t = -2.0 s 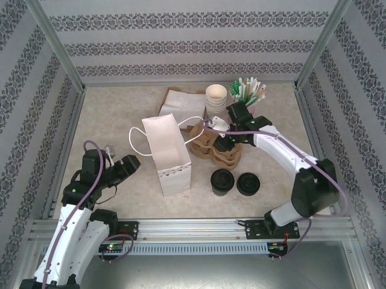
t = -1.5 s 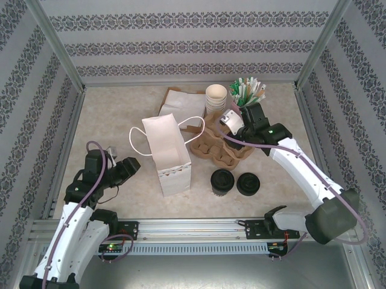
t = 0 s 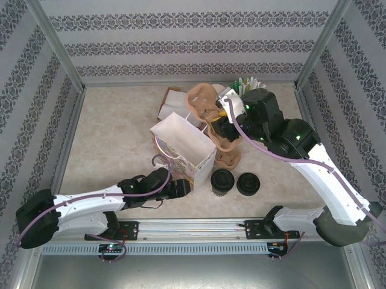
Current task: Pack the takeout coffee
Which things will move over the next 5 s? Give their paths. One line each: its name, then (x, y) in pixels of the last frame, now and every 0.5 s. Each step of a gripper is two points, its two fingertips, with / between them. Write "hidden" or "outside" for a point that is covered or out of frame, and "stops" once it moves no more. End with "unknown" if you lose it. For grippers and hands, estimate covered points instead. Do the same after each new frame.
brown pulp cup carrier: (212, 117) (192, 120) (176, 124) (180, 130) (181, 131) (182, 132) (183, 132) (183, 132) (183, 131) (183, 133) (181, 140)
robot's left gripper: (177, 189)/(189, 187) (155, 184)/(169, 182) (126, 164)/(144, 162) (124, 144)/(143, 141) (138, 122)/(153, 121) (146, 117)/(158, 118) (149, 120)/(160, 121) (148, 121)/(157, 122) (154, 125)/(161, 125) (155, 127)/(155, 127) (151, 132)/(152, 132)
robot's right gripper: (213, 121)/(220, 116) (188, 122)/(193, 117) (177, 128)/(182, 124) (182, 134)/(186, 130) (186, 135)/(190, 131) (186, 135)/(190, 131) (187, 136)/(191, 132) (187, 134)/(192, 130) (187, 133)/(191, 130) (187, 136)/(191, 133) (184, 146)/(187, 141)

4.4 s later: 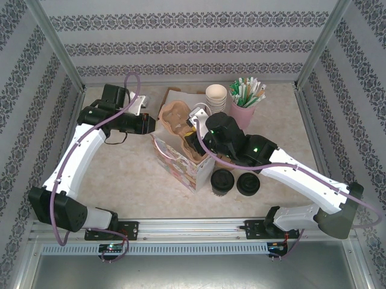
patterned paper bag: (183, 152) (181, 155) (180, 158) (179, 160) (179, 161) (179, 162) stops
brown pulp cup carrier: (183, 131) (182, 139) (180, 146) (179, 149) (178, 150) (179, 151) (179, 151) stops
robot's left gripper: (155, 127)/(156, 127) (151, 130)/(152, 130) (149, 137)/(149, 137) (148, 140)/(149, 140) (145, 140)/(148, 140) (140, 139)/(147, 138) (139, 138)/(147, 138) (143, 142)/(151, 141) stops
robot's right gripper: (187, 135)/(191, 131) (184, 145)/(188, 140) (183, 149)/(186, 144) (180, 152)/(184, 148) (181, 153)/(183, 149) (181, 156)/(184, 152) (182, 156)/(184, 152) (183, 155)/(185, 150) (184, 155)/(187, 151) stops

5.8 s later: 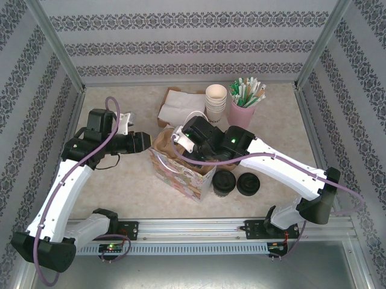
brown pulp cup carrier: (182, 152) (182, 153) (183, 156) (183, 159) (183, 161) (183, 162) (182, 164) (182, 166) (181, 168) stops
robot's left gripper: (145, 142)/(152, 141) (144, 142)/(151, 140) (144, 143)/(151, 141) (145, 144)/(152, 143) (145, 145)/(152, 144) (144, 145)/(151, 144) (143, 145)/(150, 143) (136, 141)/(144, 139) (133, 140)/(141, 138) stops
robot's right gripper: (185, 156)/(188, 152) (186, 157)/(189, 153) (186, 159)/(189, 155) (183, 161)/(186, 157) (183, 164)/(186, 160) (184, 164)/(187, 160) (183, 167)/(186, 163) (183, 172)/(185, 169) (184, 177)/(187, 173) (183, 178)/(186, 174) (179, 181)/(186, 172)

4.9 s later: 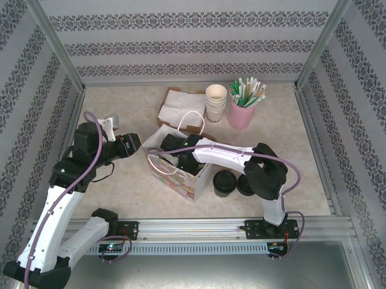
robot's right gripper: (179, 181)/(186, 173) (174, 174)/(184, 164) (170, 162)/(181, 151) (174, 153)/(185, 143) (206, 138)/(218, 129) (231, 174)/(248, 167) (221, 183)/(239, 176) (217, 183)/(236, 177) (216, 184)/(233, 178) stops

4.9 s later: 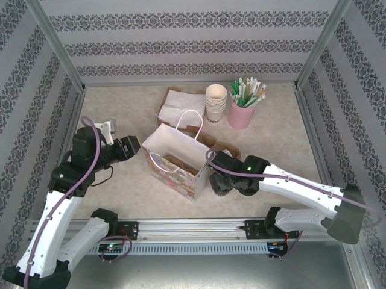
patterned paper bag: (178, 161) (179, 161) (179, 161) (179, 161) (179, 161) (180, 162) (183, 164) (187, 166) stops
brown pulp cup carrier: (180, 169) (180, 169) (180, 169) (180, 169) (180, 169) (181, 169) (184, 170) (187, 172) stops
coffee cup with black lid: (223, 182) (227, 185) (227, 185) (228, 182) (232, 165) (229, 142) (207, 141) (184, 140) (180, 144) (179, 148) (178, 150)
robot's left gripper: (129, 144)/(139, 141) (129, 144)/(139, 141) (129, 144)/(139, 141) (129, 144)/(139, 141) (131, 144)/(140, 141) (139, 145)/(148, 142) (150, 149)/(158, 147) (148, 155)/(158, 154) (148, 148)/(160, 147) (152, 147)/(159, 147) (154, 147)/(157, 147)
robot's right gripper: (216, 182)/(231, 177) (220, 184)/(236, 179) (220, 185)/(237, 180) (222, 185)/(237, 180) (227, 168)/(243, 162) (232, 141)/(249, 132) (200, 137)/(214, 123) (183, 145)/(195, 130) (180, 150)/(190, 136) (178, 154)/(187, 140) (177, 157)/(184, 142)

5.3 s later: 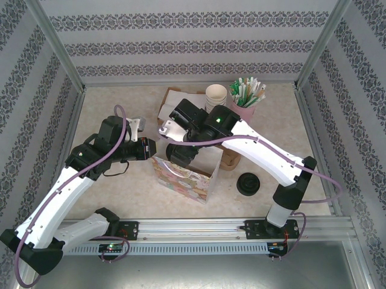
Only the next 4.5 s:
coffee cup with black lid: (178, 152) (179, 151) (179, 151) (180, 151) (179, 154) (179, 157) (180, 161) (179, 162) (178, 164) (177, 165)
robot's left gripper: (154, 147)/(157, 147) (155, 148)/(156, 148) (155, 148)/(156, 148) (154, 148)/(156, 148) (154, 148)/(156, 148) (154, 148)/(156, 148) (153, 147)/(156, 147) (146, 145)/(154, 144) (131, 145)/(138, 143) (137, 158)/(143, 156)
robot's right gripper: (177, 159)/(184, 145) (178, 159)/(184, 146) (176, 152)/(185, 139) (178, 156)/(186, 143) (177, 159)/(184, 146) (179, 165)/(185, 152) (179, 168)/(185, 156) (178, 168)/(184, 156) stops

